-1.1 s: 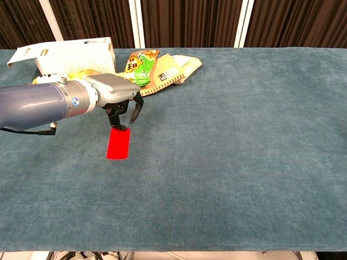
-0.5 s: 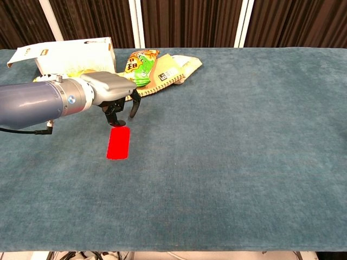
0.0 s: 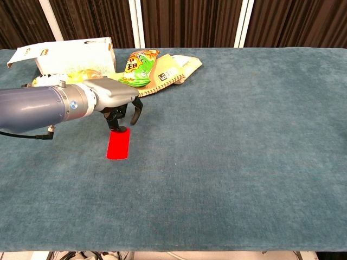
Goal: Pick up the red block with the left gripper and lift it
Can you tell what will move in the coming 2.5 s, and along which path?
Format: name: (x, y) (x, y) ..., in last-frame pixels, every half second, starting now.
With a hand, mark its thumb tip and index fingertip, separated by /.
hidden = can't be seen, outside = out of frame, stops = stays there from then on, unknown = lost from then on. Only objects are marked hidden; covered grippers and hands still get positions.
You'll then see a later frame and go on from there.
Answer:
flat red strip: (118, 143) (118, 143) (118, 143) (118, 143) (118, 141) (98, 123)
left robot hand: (126, 129)/(132, 125) (125, 132)/(131, 128) (125, 133)/(129, 129) (124, 132)/(125, 128) (120, 130)/(121, 127) (90, 107)/(91, 104)

